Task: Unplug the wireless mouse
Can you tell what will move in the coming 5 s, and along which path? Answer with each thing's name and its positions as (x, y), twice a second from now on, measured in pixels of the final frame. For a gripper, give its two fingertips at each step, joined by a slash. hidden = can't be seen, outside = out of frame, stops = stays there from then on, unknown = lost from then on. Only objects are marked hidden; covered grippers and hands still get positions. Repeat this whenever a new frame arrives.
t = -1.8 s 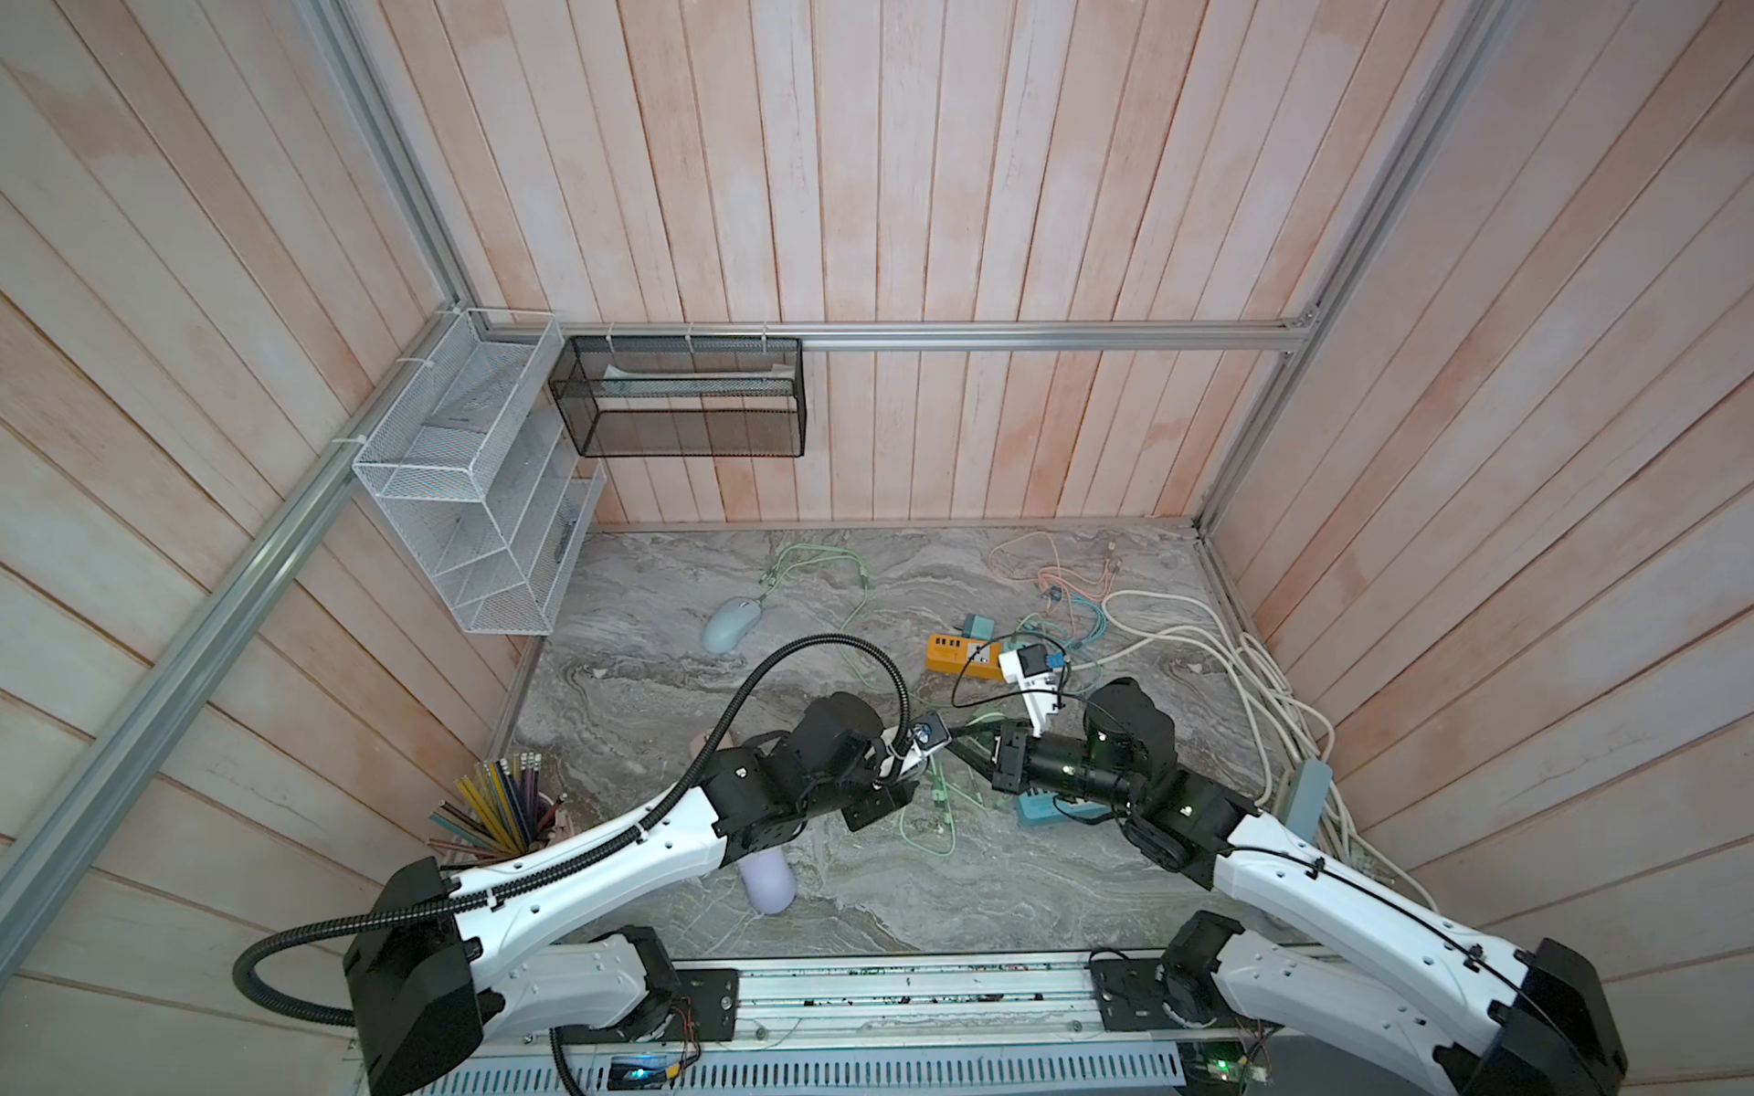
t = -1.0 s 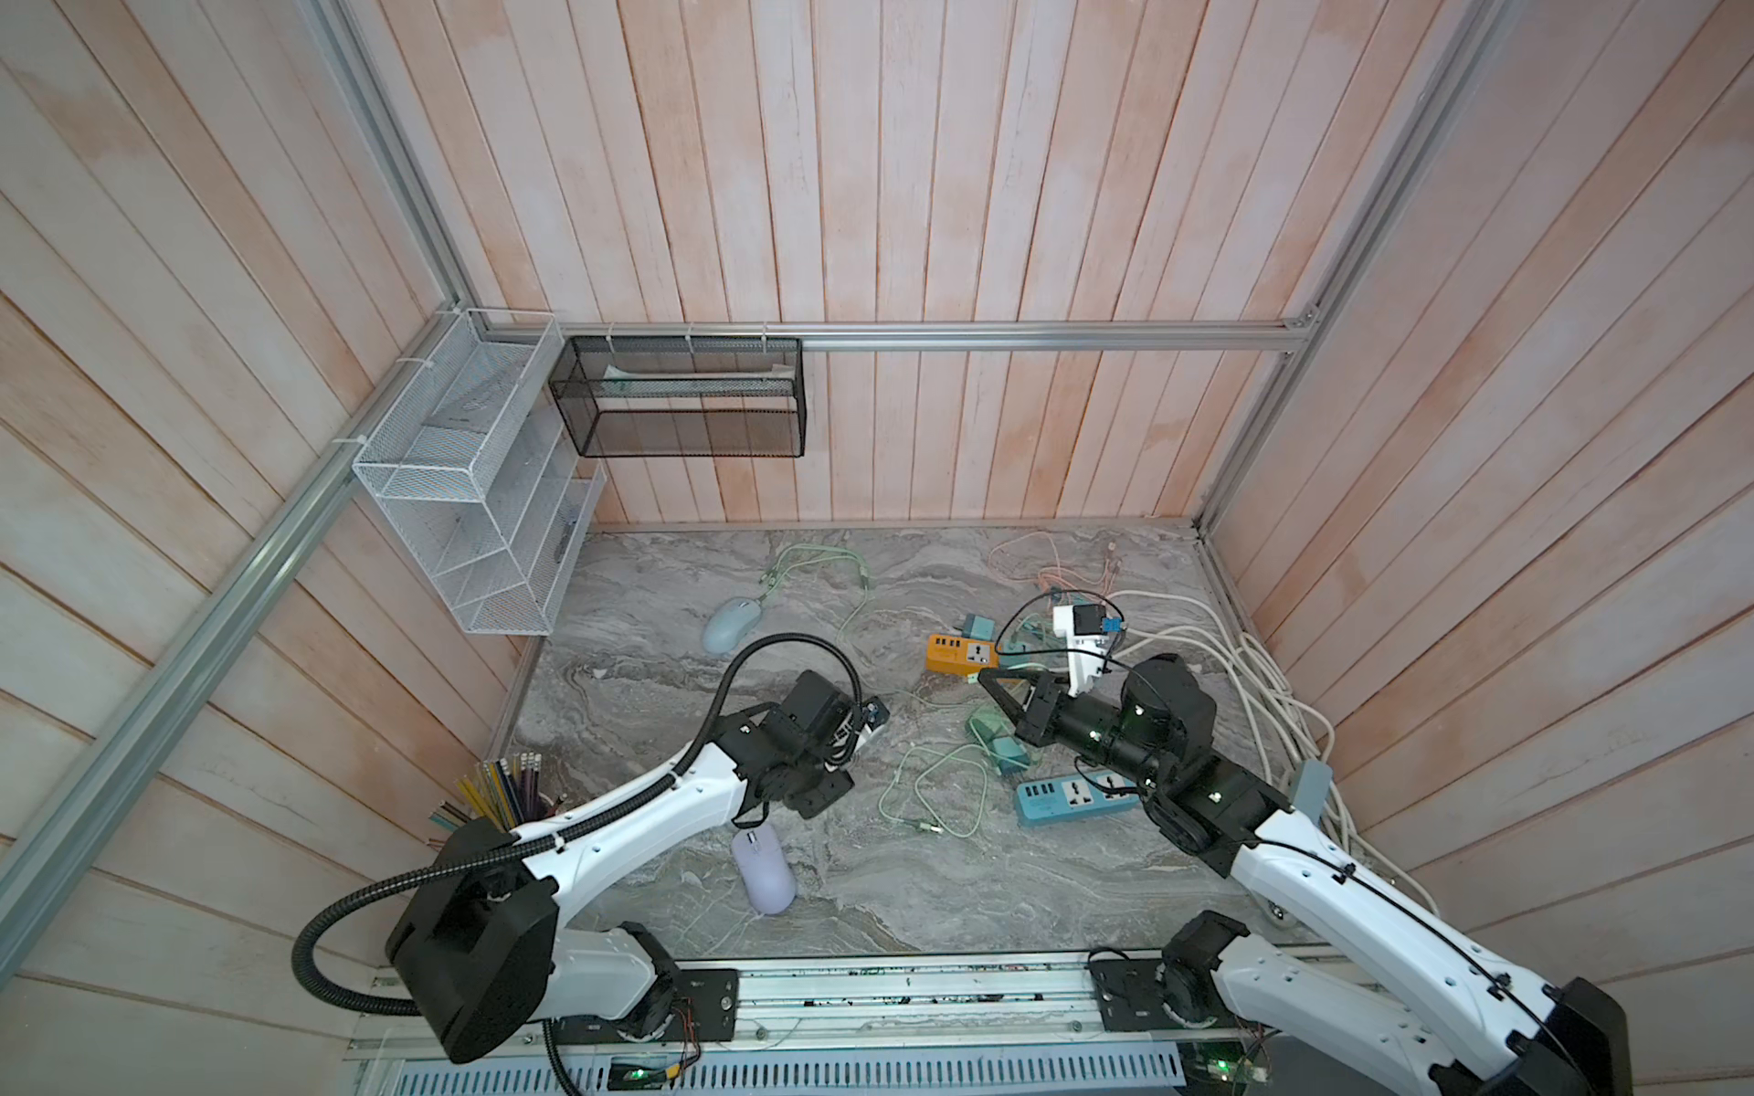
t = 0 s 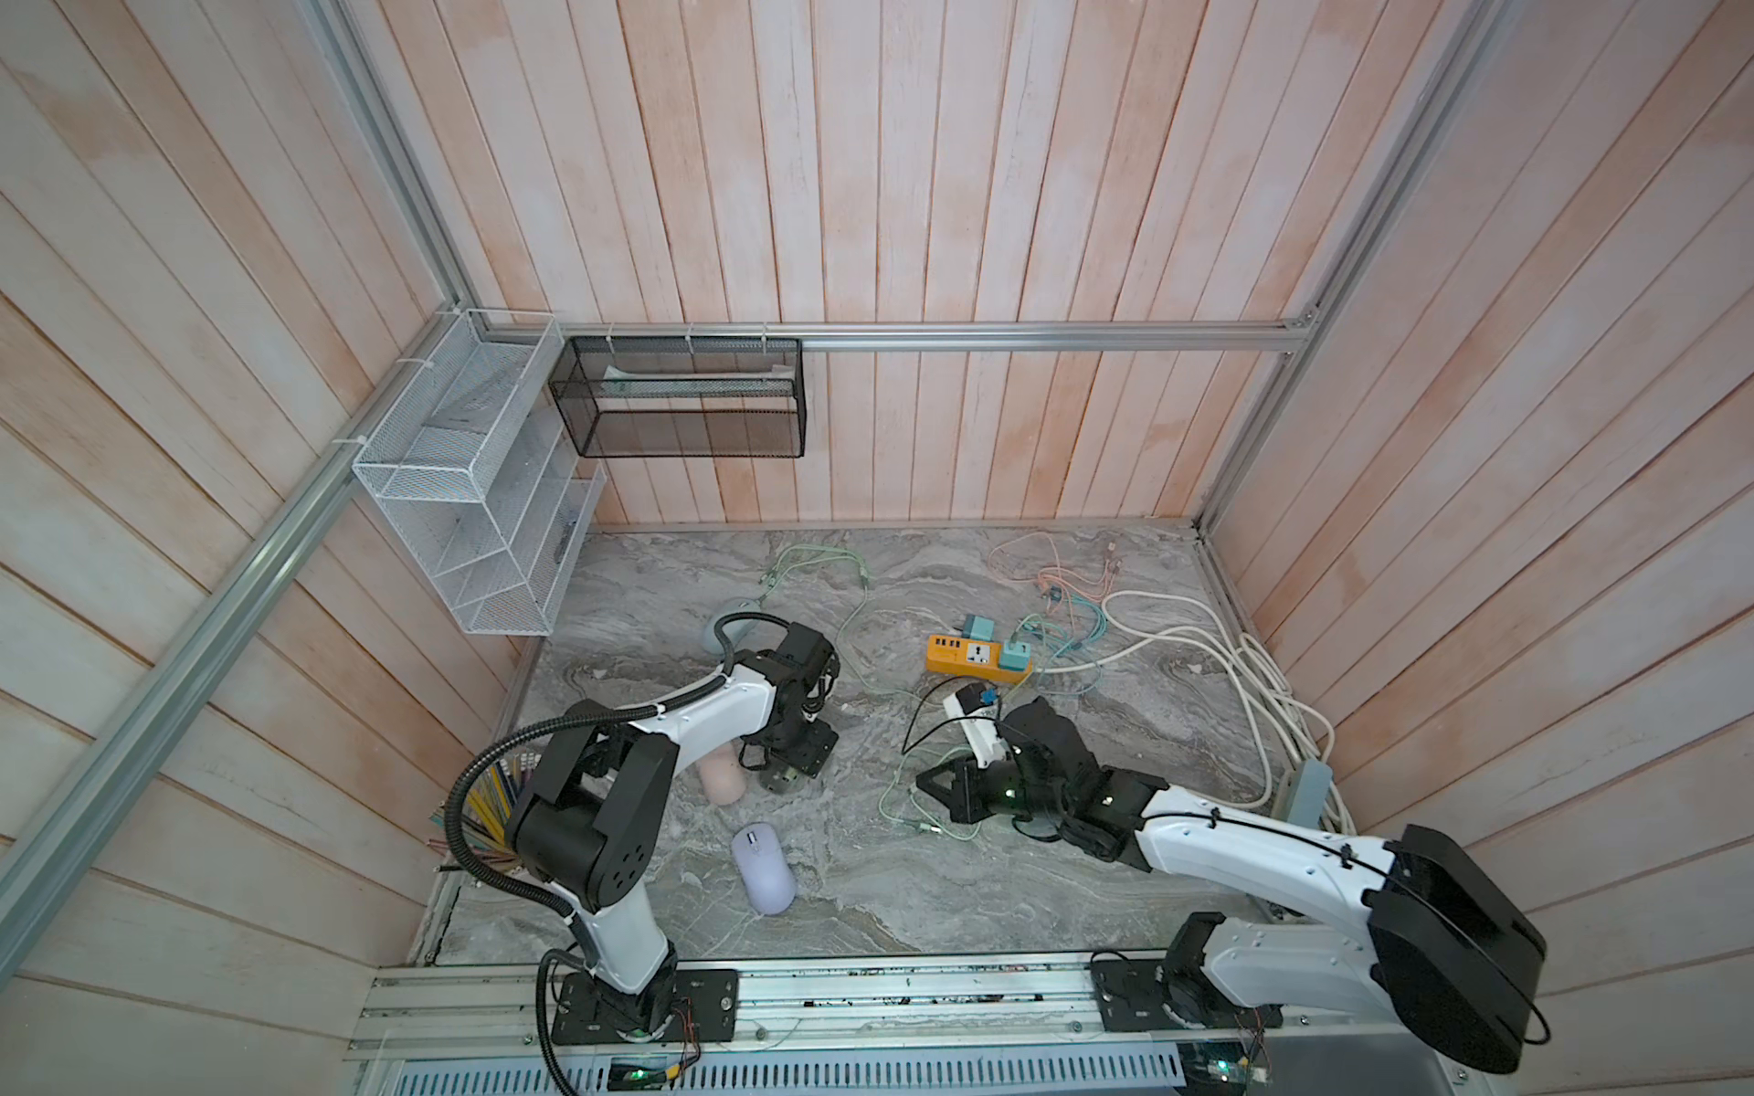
light green charging cable: (940, 795) (946, 808) (943, 808) (943, 808) (944, 815) (946, 817) (946, 827) (942, 847) (937, 856) (932, 857) (913, 858)
robot's left gripper: (778, 740)/(819, 763) (795, 662)/(842, 689) (880, 761)/(884, 763) (884, 791)/(884, 791) (919, 805)/(919, 805) (929, 812)/(930, 812) (916, 809)/(916, 809) (899, 777)/(899, 778) (849, 767)/(853, 769) (826, 762)/(850, 775) (811, 747)/(835, 759)
robot's right gripper: (920, 779)/(921, 779) (912, 773)/(939, 764) (961, 800)/(1018, 803) (963, 803)/(1015, 819) (924, 781)/(958, 795) (914, 788)/(929, 797) (931, 796)/(932, 797) (915, 815)/(957, 806) (895, 851)/(950, 809) (908, 857)/(960, 815) (923, 822)/(924, 821)

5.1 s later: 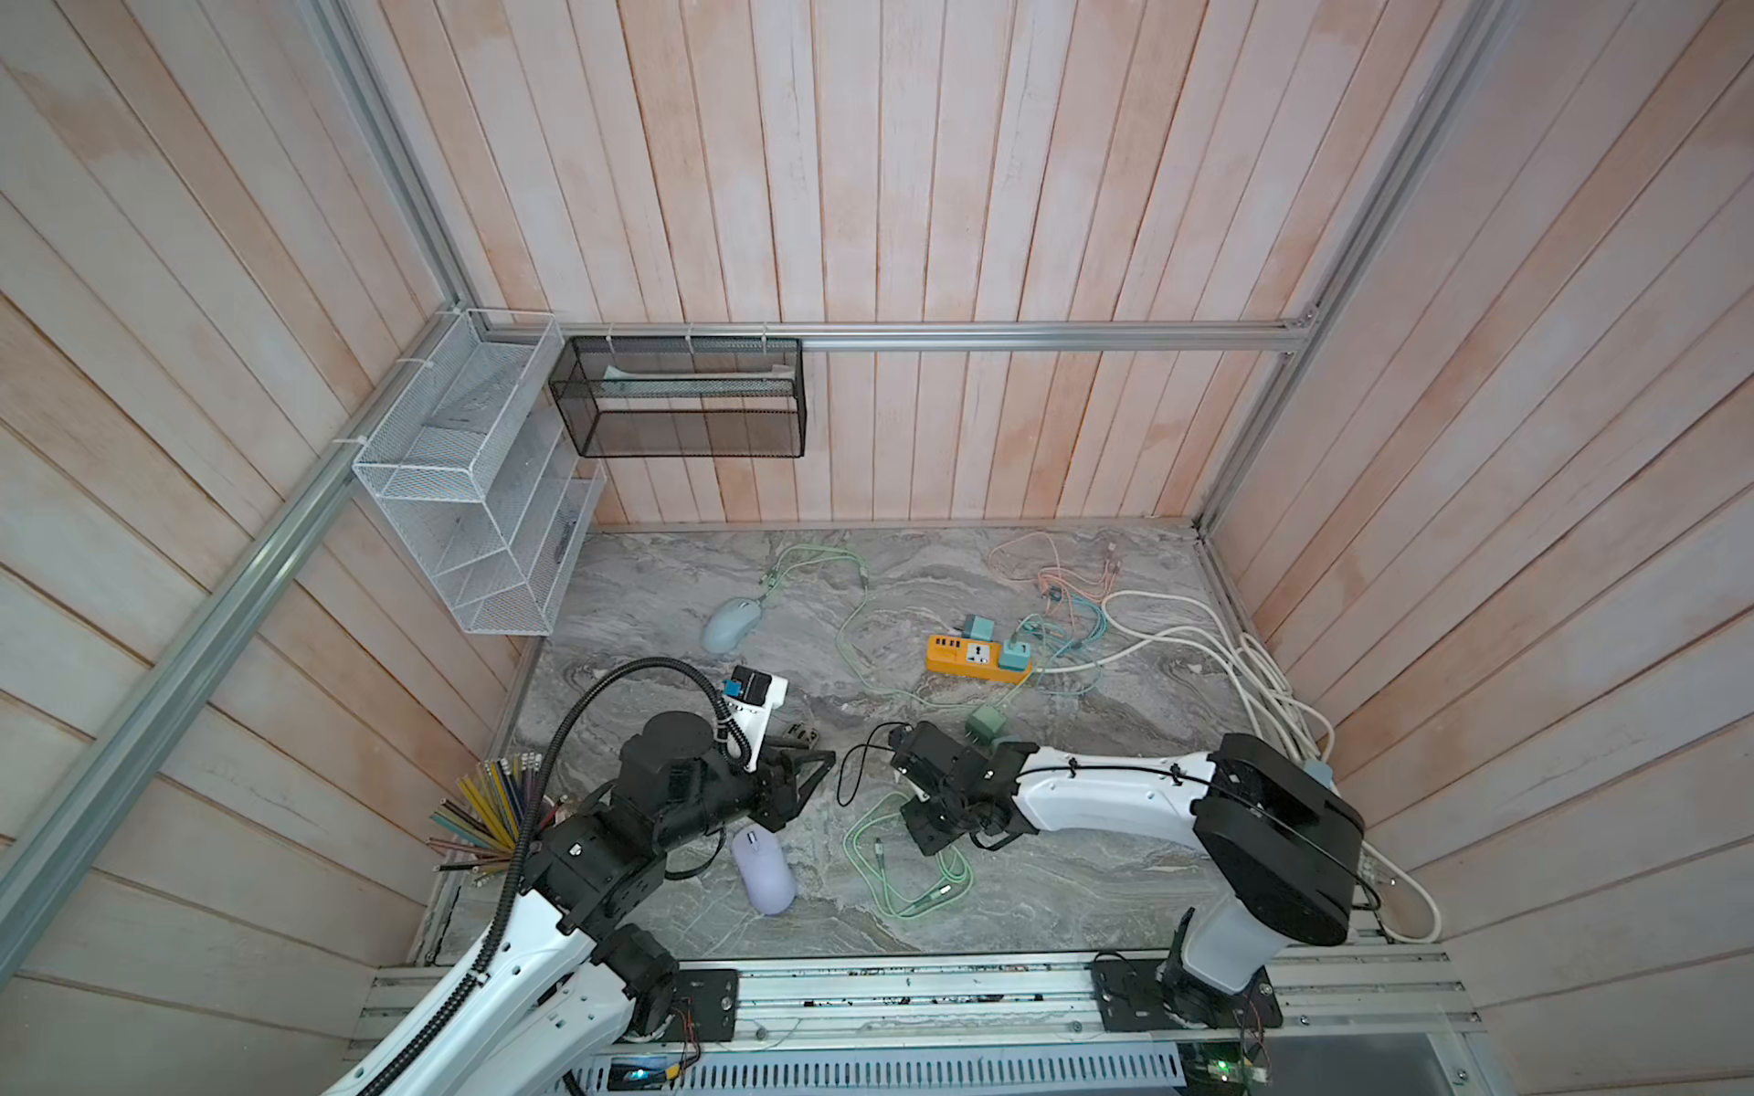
teal USB charger cube: (1014, 655) (1014, 655) (1014, 655) hidden hidden hidden hidden hidden hidden hidden (965, 710)
robot's left gripper: (809, 746)/(834, 758) (808, 734)/(839, 747) (901, 637)/(926, 643) (928, 647)/(954, 654) (939, 616)/(966, 625) (940, 634)/(966, 645) (947, 637)/(972, 650) (949, 635)/(974, 651) (948, 636)/(970, 669) (946, 690)/(965, 732) (951, 696)/(961, 718)
robot's right gripper: (923, 821)/(924, 820) (914, 801)/(954, 777) (1018, 639)/(1055, 644) (1002, 641)/(1041, 644) (999, 644)/(1032, 648) (1004, 646)/(1029, 649) (1007, 648)/(1033, 649) (1004, 629)/(1031, 629) (992, 650)/(1016, 647) (936, 701)/(952, 693) (931, 705)/(945, 696)

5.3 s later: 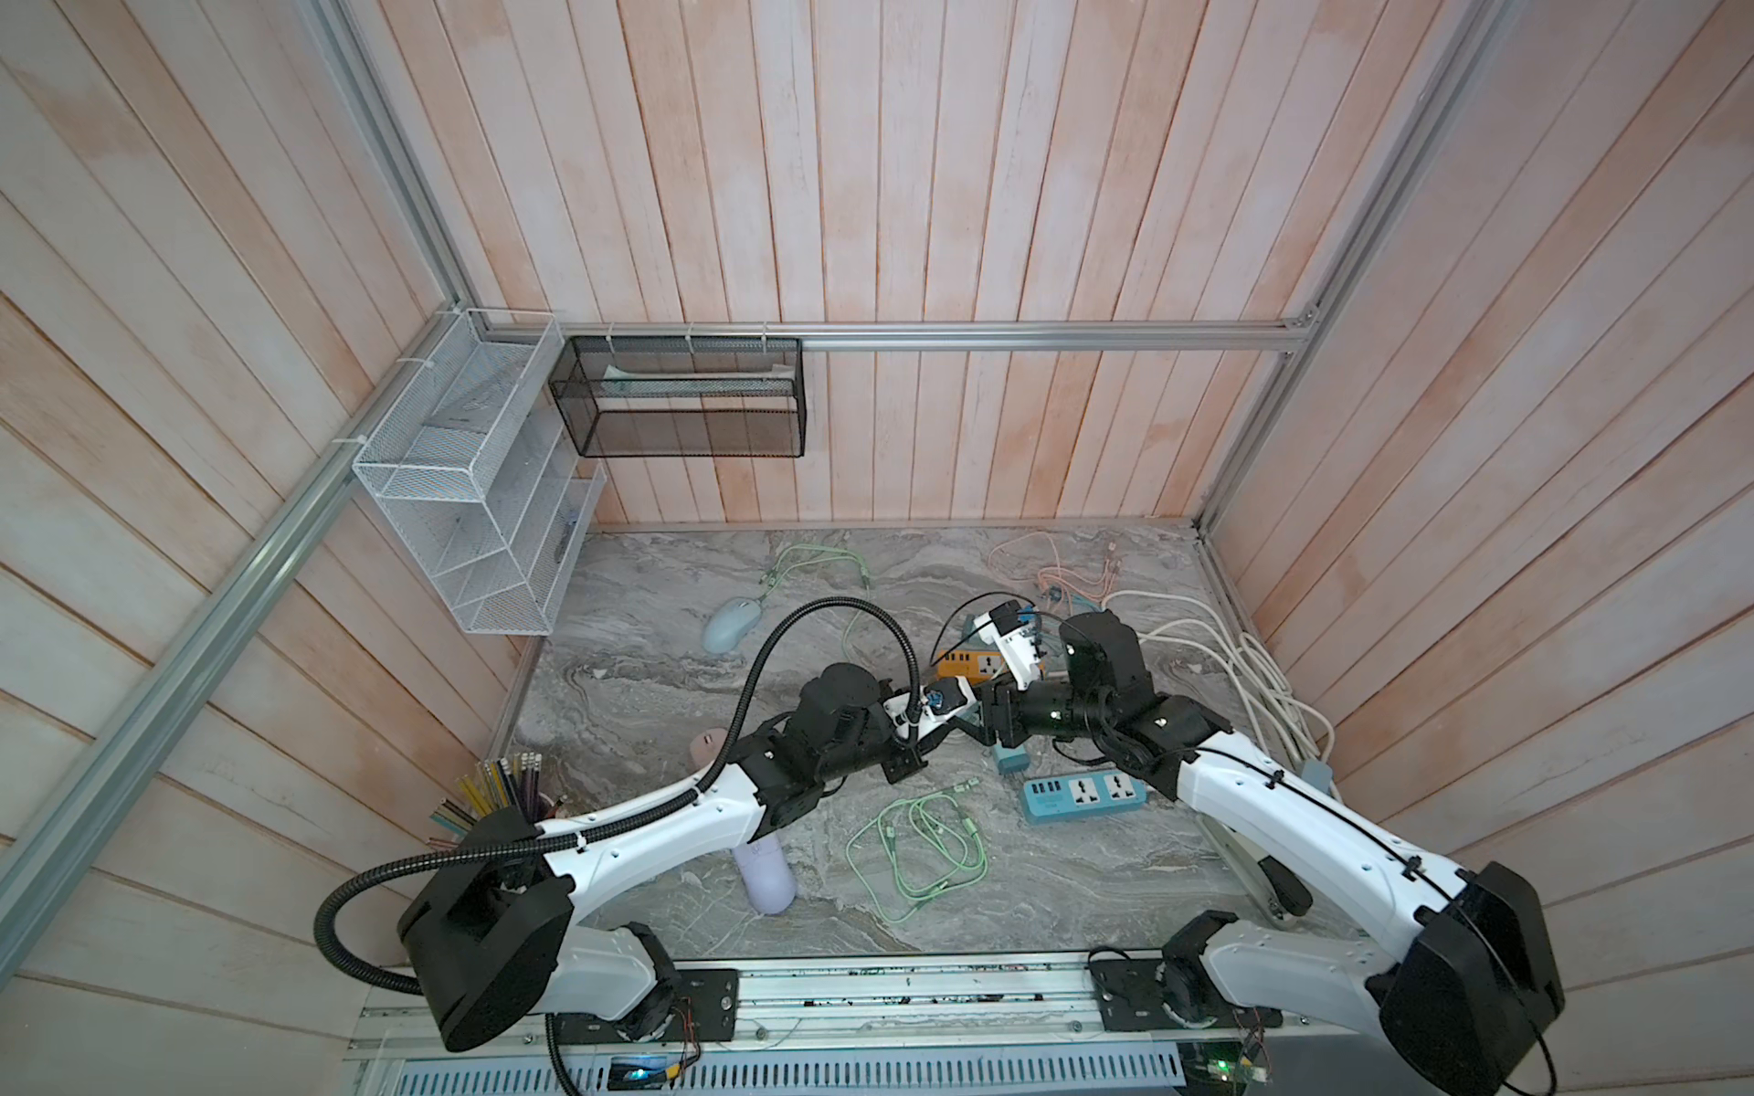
teal USB charger cube: (965, 710) (959, 712) hidden hidden hidden (891, 762) stops
robot's left gripper: (947, 702)/(957, 722) (944, 705)/(953, 725) (905, 756)/(915, 773) (892, 755)/(916, 783) (826, 662)/(862, 677) (757, 661)/(799, 672) (747, 664)/(789, 675) (745, 664)/(787, 675) (750, 669)/(791, 676) (792, 599)/(792, 599) (804, 536)/(804, 536)
robot's right gripper: (937, 708)/(955, 699) (962, 684)/(963, 684) (991, 655)/(993, 654) (983, 658)/(986, 658) (915, 683)/(918, 682) (828, 593)/(840, 591) (794, 608)/(815, 606) (783, 614)/(803, 613) (830, 681)/(851, 676) (889, 649)/(908, 646) (949, 687)/(967, 682)

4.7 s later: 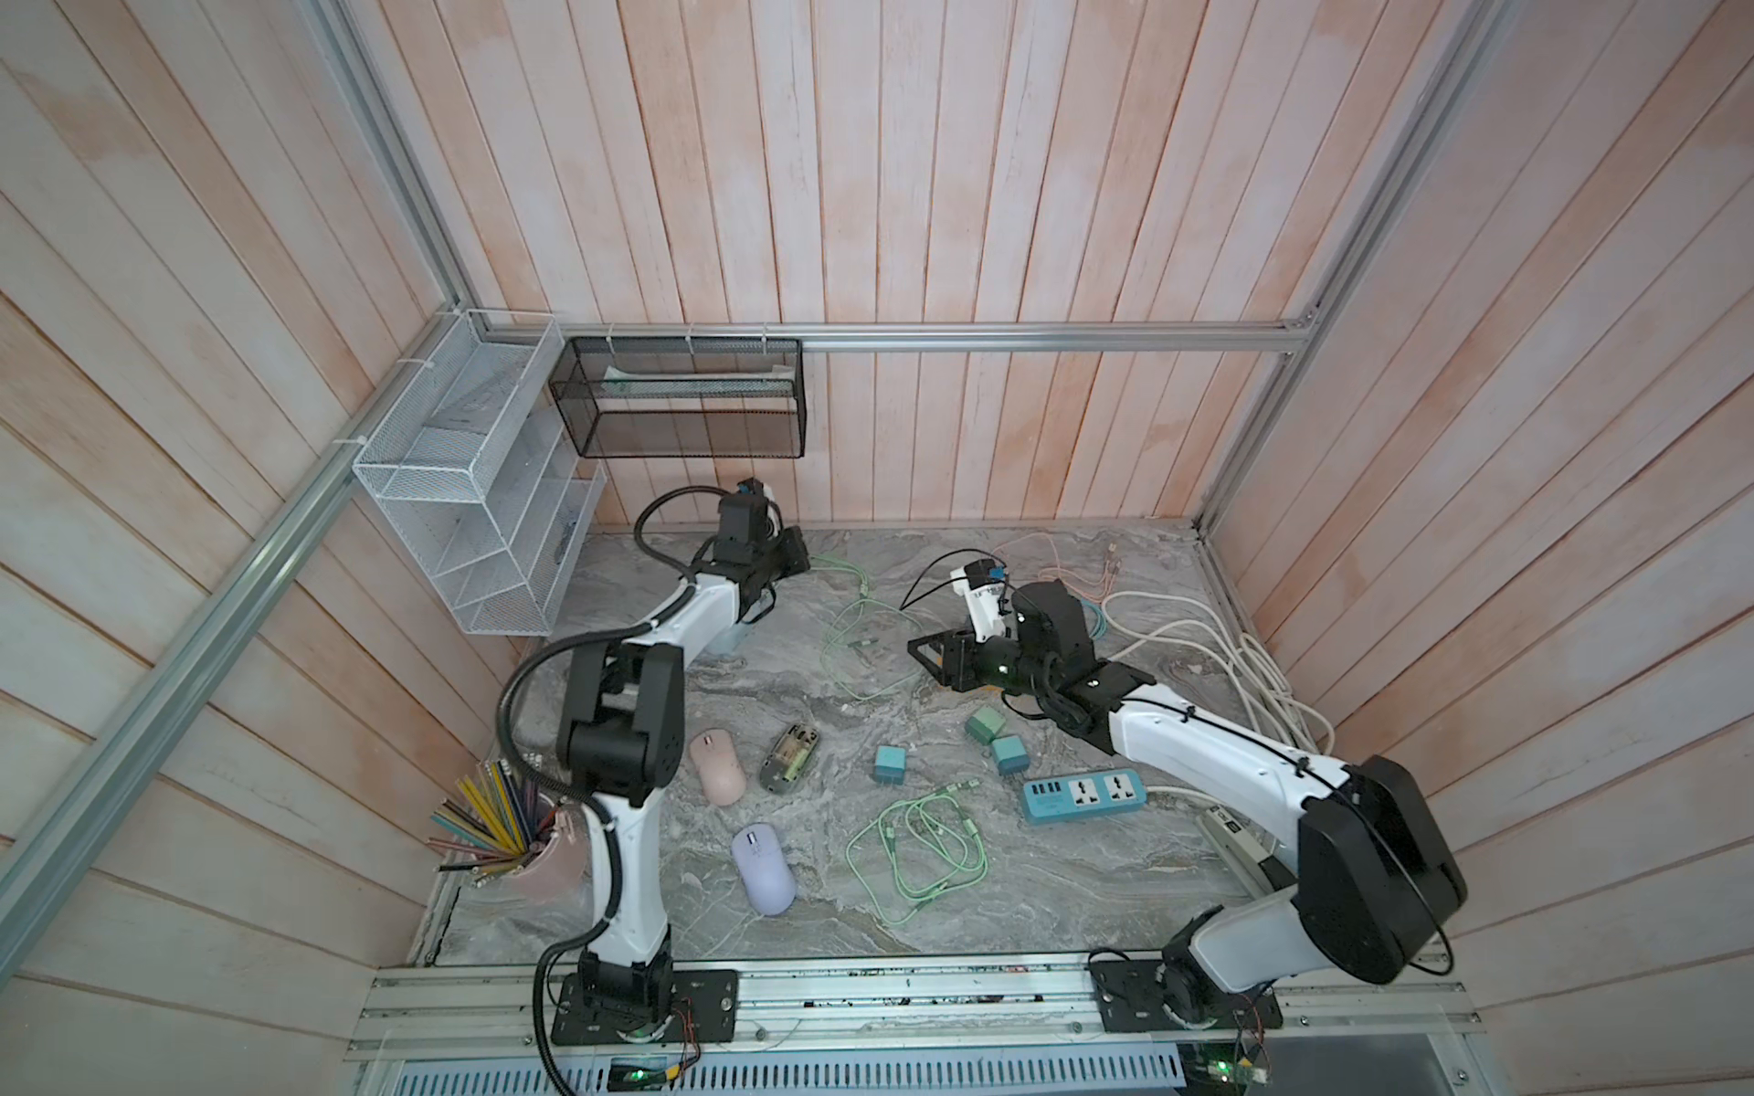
light blue wireless mouse: (732, 625) (732, 625) (733, 625) (739, 631) (751, 649) hidden hidden hidden (770, 704) stops
light green charging cable: (828, 584) (836, 595) (842, 603) (853, 617) (872, 641) (870, 643) (870, 646) (876, 656) stops
robot's left gripper: (799, 544)/(799, 544) (792, 542)/(792, 542) (775, 558)/(776, 558) (816, 599)/(816, 599) (840, 672)/(841, 672) (804, 558)/(804, 558) (800, 616)/(800, 616) (831, 674)/(832, 674) (762, 600)/(786, 587) (728, 666)/(755, 649) (736, 708)/(759, 689)
robot's right gripper: (908, 647)/(928, 642) (960, 695)/(978, 691) (964, 700)/(982, 697) (966, 702)/(984, 698) (924, 719)/(943, 714) (882, 695)/(902, 689) (898, 719)/(918, 713) (889, 714)/(911, 707) (837, 693)/(869, 673) (800, 694)/(833, 685) (829, 665)/(850, 671)

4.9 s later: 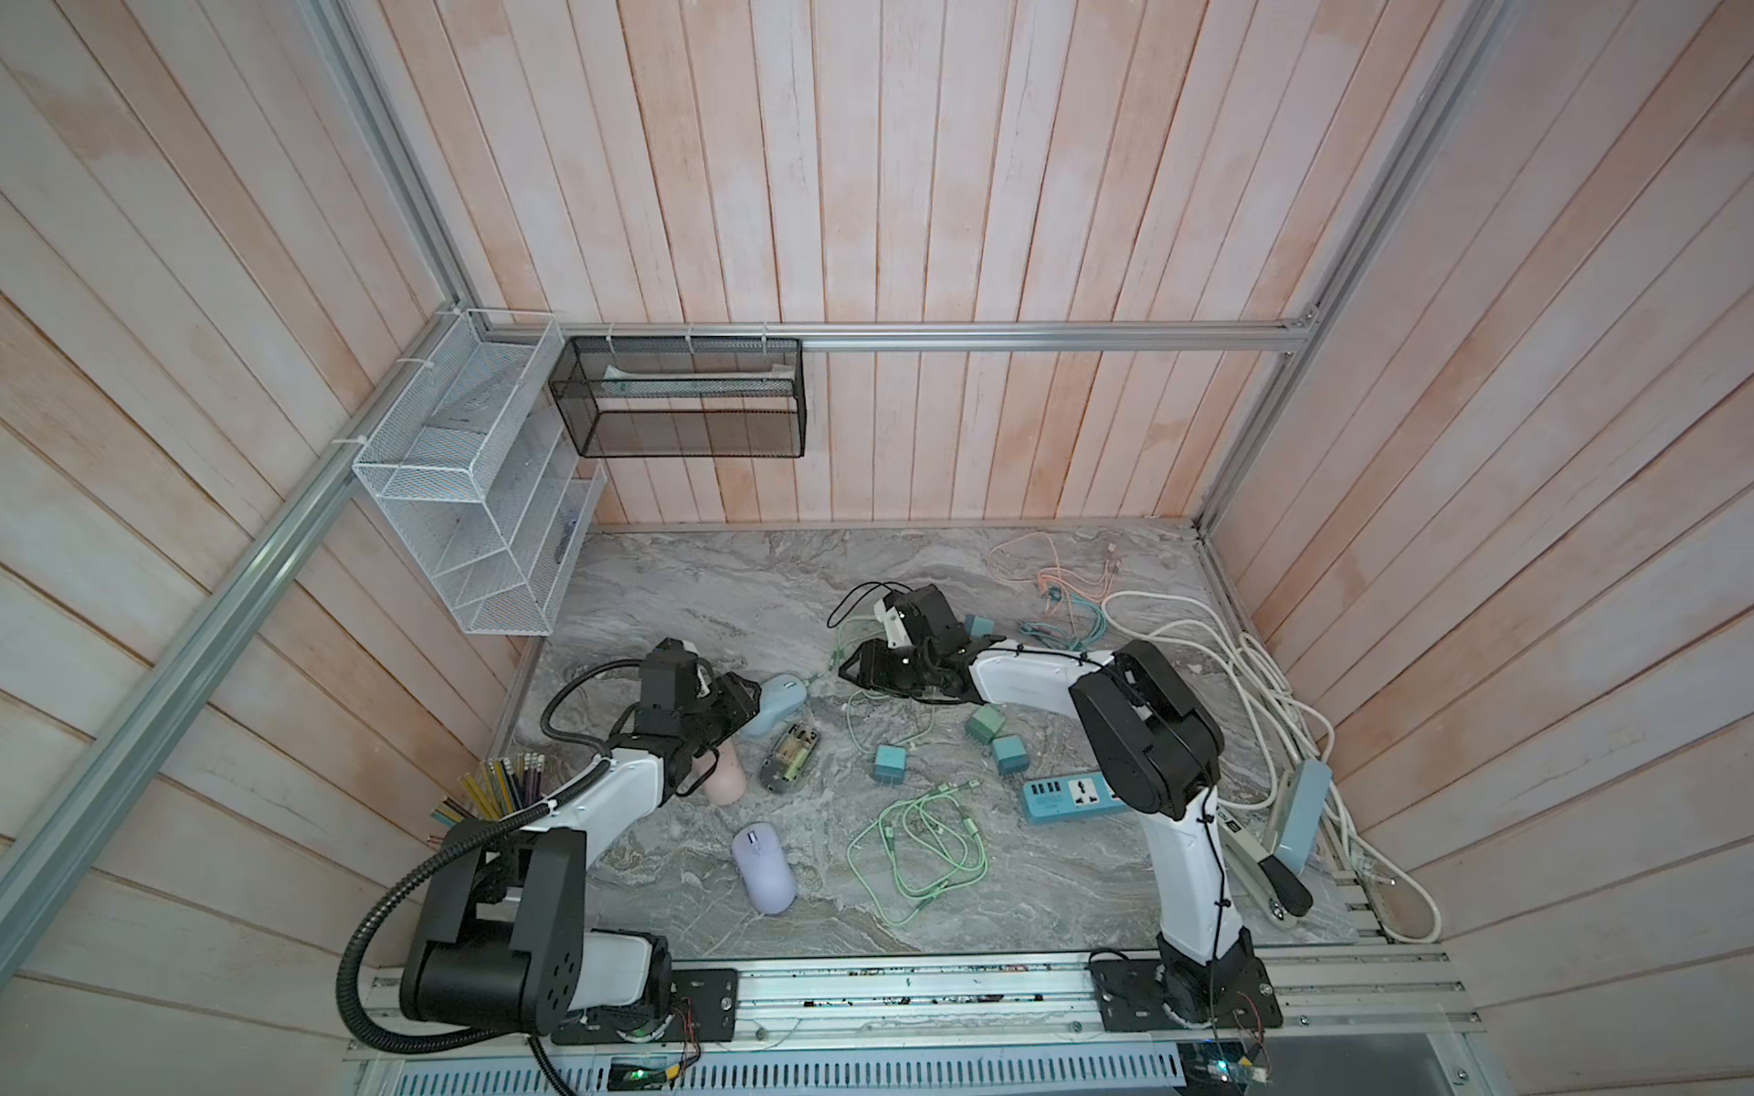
light blue wireless mouse: (776, 704) (781, 704) (779, 704) (772, 704) hidden hidden hidden (847, 641) (847, 644) (844, 644) (806, 630)
light green charging cable: (874, 660) (874, 660) (874, 660) (874, 660) (874, 660) (881, 660) (890, 660) (899, 660) (902, 666) (904, 658) (908, 633)
robot's left gripper: (735, 706)/(758, 687) (747, 697)/(772, 681) (776, 565)/(818, 583) (770, 657)/(805, 689) (762, 691)/(798, 721) (770, 696)/(794, 716) (816, 630)/(842, 662) (830, 635)/(854, 668) (831, 638)/(856, 670) (826, 639)/(851, 671) (770, 631)/(800, 648)
robot's right gripper: (837, 673)/(858, 679) (815, 663)/(835, 670) (883, 679)/(905, 683) (903, 682)/(924, 683) (908, 697)/(929, 697) (909, 696)/(929, 696) (901, 689)/(915, 685) (887, 674)/(896, 670) (869, 602)/(881, 601) (923, 555)/(924, 556) (847, 513)/(848, 514)

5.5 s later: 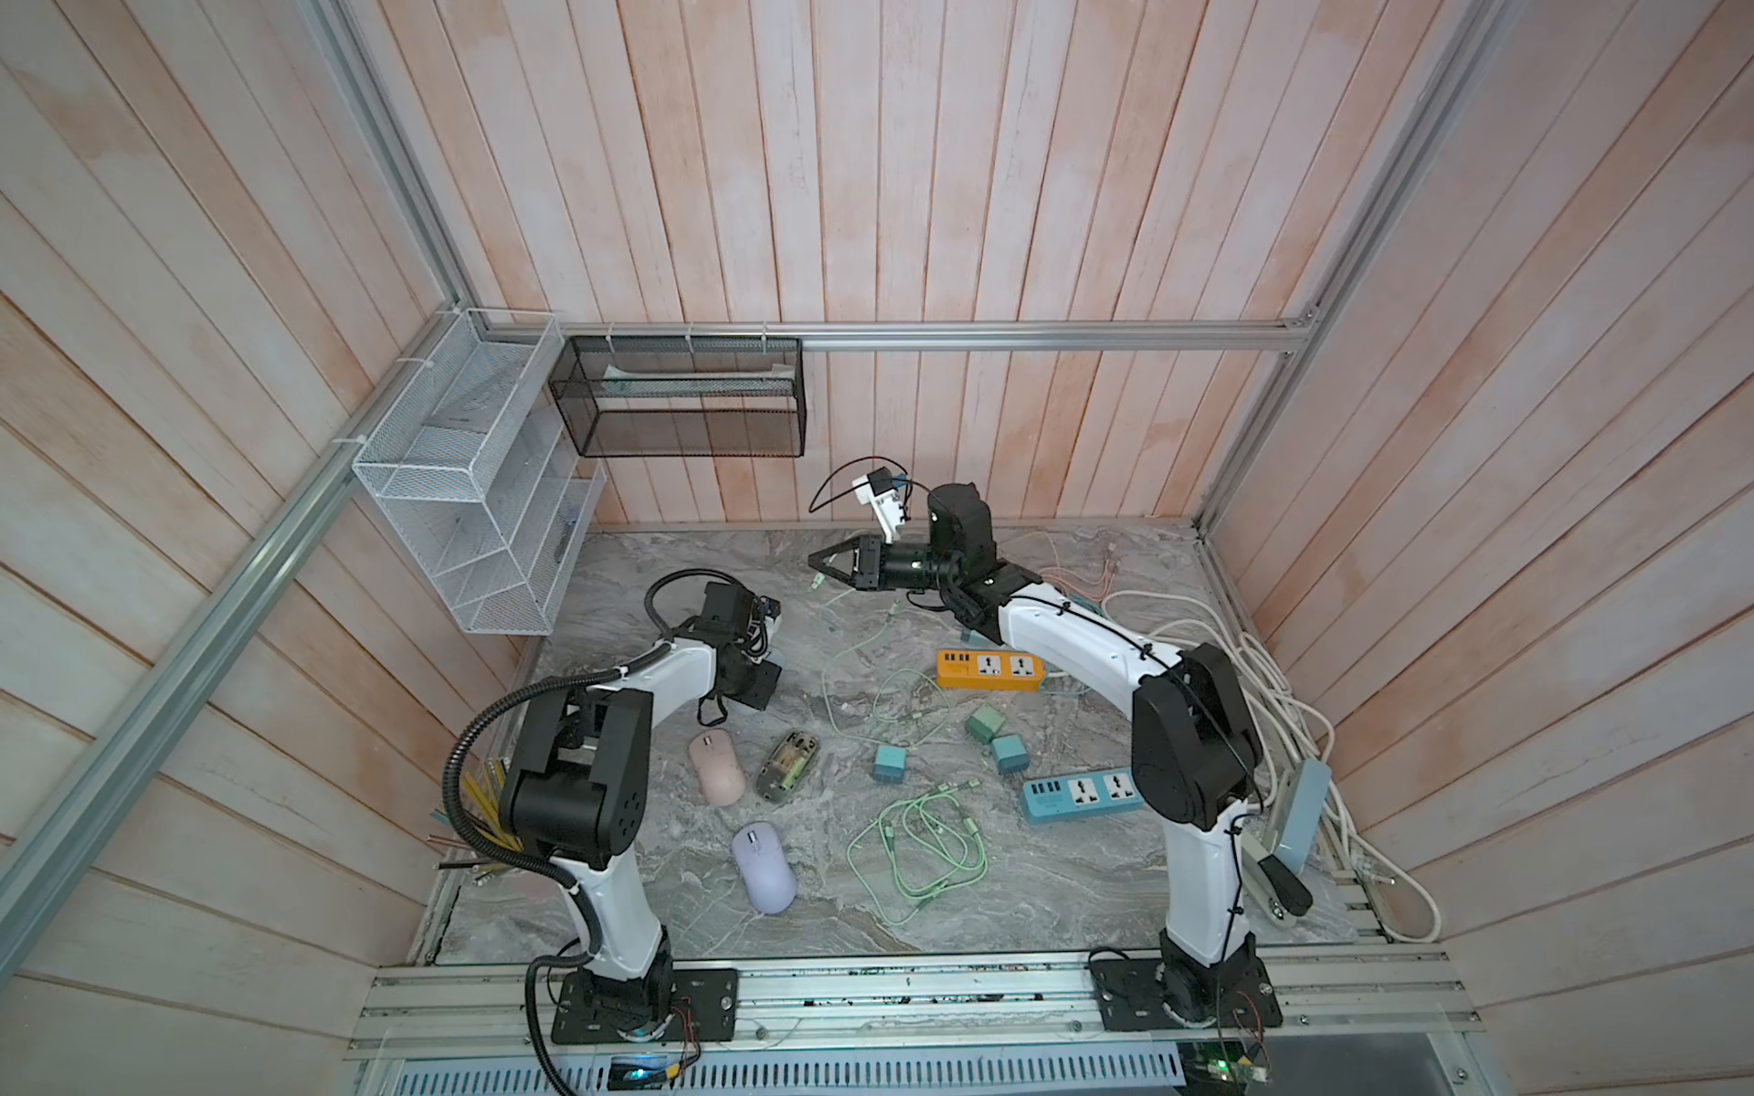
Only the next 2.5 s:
robot's left gripper: (742, 677)/(772, 689) (728, 656)/(779, 673) (710, 601)/(772, 614) (699, 674)/(756, 676) (676, 712)/(734, 702) (652, 692)/(725, 691)
robot's right gripper: (807, 563)/(808, 563) (826, 605)/(842, 608) (896, 706)/(919, 704) (850, 646)/(872, 649) (891, 633)/(915, 634) (1094, 691)/(1170, 690)

